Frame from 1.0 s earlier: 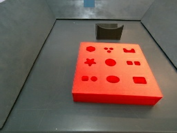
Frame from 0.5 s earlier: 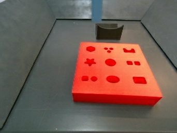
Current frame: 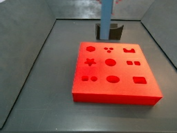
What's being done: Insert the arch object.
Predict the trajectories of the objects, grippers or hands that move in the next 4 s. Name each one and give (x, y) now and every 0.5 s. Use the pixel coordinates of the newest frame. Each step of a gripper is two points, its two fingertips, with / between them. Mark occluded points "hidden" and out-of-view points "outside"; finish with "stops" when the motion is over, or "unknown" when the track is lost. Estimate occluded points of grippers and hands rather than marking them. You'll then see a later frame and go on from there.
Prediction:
blue arch peg: (106, 18) (116, 26) (125, 26) (131, 27) (130, 29) (136, 31) (136, 33) (134, 37) (131, 42)
gripper: (115, 13)/(100, 13) (125, 22)/(111, 21) (133, 24)/(120, 21) (138, 25)/(128, 22) (136, 29)/(129, 24) (141, 31)/(136, 26) (141, 33)/(137, 28) (137, 38)/(134, 33) (134, 44)/(131, 38)

